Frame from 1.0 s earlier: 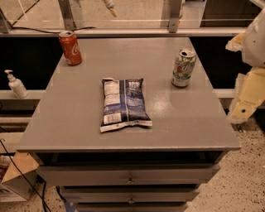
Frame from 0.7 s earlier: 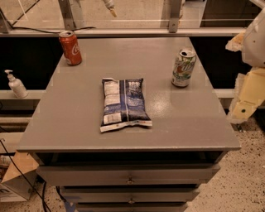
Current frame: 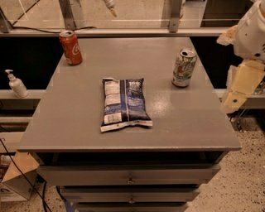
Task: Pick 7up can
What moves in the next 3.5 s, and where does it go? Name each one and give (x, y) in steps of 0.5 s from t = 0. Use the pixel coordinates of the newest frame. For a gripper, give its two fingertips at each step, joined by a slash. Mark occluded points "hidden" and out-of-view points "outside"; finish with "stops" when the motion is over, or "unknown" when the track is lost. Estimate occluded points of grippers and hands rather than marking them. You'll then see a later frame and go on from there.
green and white 7up can: (184, 68) (184, 68) (184, 68) (184, 68) (184, 68) (184, 68) (184, 68) (186, 60)
robot gripper: (226, 110)/(219, 41) (222, 108)/(219, 42) (208, 100)/(213, 39) (192, 89)/(204, 36) (184, 85)/(196, 38) (180, 81)/(191, 43) (176, 73)/(183, 51) (179, 64)/(186, 41)

